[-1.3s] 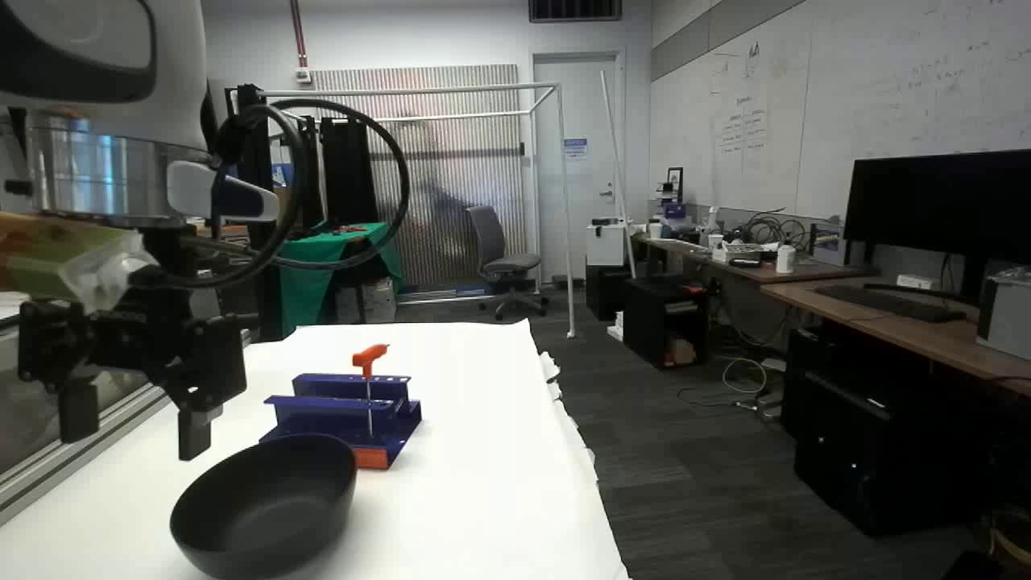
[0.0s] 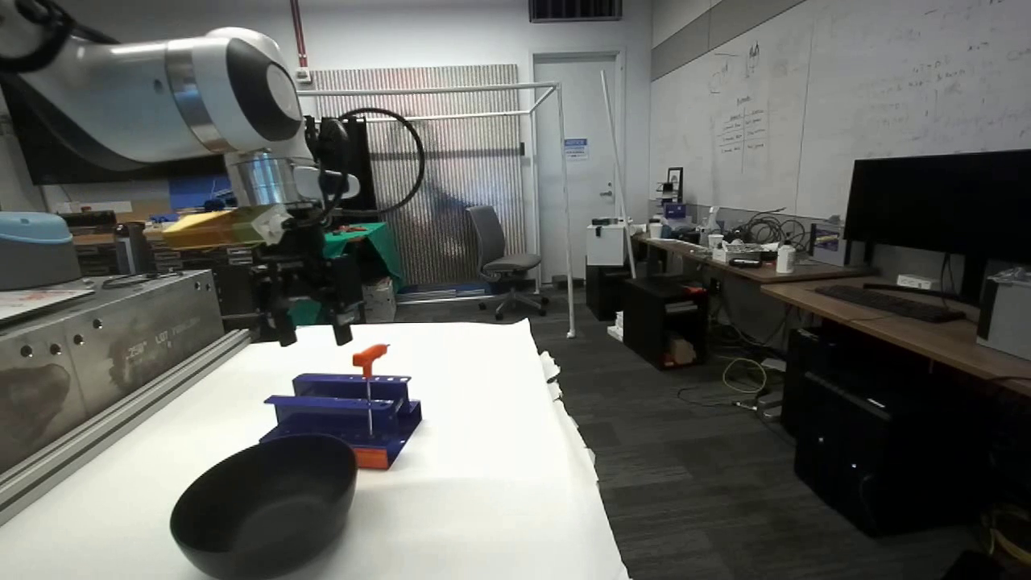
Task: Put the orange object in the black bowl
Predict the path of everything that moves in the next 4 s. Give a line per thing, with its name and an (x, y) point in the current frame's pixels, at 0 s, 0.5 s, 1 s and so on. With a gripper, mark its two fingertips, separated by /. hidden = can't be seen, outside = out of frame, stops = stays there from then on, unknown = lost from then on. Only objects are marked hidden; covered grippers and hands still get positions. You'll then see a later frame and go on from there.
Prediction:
orange T-handle hex key: (369, 379) (368, 379) (366, 379) (361, 366) (329, 326) (284, 325) (271, 412) (281, 450) (300, 465)
gripper: (342, 344)/(289, 345) (395, 341)/(350, 345) (372, 364)/(347, 365) (368, 367)/(356, 366) (328, 292)/(317, 292) (282, 302)/(274, 302) (270, 399)/(263, 397) (281, 443)/(270, 438) (303, 439)/(272, 426)

